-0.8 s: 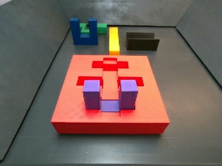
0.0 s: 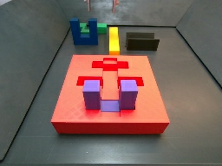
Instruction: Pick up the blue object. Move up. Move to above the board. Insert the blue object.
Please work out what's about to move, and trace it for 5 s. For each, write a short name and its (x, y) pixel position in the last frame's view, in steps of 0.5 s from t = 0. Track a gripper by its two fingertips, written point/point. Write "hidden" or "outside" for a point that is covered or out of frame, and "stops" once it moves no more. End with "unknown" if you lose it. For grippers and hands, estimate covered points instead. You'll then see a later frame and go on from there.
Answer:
blue U-shaped block: (84, 32) (84, 32) (84, 32) (85, 32) (85, 31) (86, 31) (87, 31) (86, 29) (85, 15) hidden hidden
gripper: (113, 10)/(90, 9) (110, 16)/(89, 15) (105, 22)/(84, 20) (105, 27)/(84, 25) (101, 27)/(88, 26) (99, 26)/(90, 26) (100, 26)/(91, 26) (100, 26)/(90, 25) (99, 12)/(89, 12) outside outside

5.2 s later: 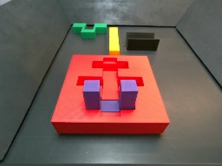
blue U-shaped block: hidden hidden hidden hidden (117, 15) (125, 31) (121, 42) (112, 45) (112, 46) stops
gripper: outside outside outside outside (142, 1)/(124, 1) (149, 23)/(132, 22) (143, 37)/(128, 37) (133, 38)/(118, 38) (133, 40)/(119, 39) (135, 40)/(121, 40) (135, 41)/(120, 41)

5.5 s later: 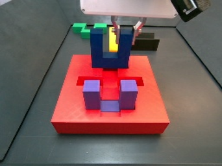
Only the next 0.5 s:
blue U-shaped block: (111, 49) (112, 53)
gripper: (132, 42)/(117, 42) (132, 48)/(119, 47)

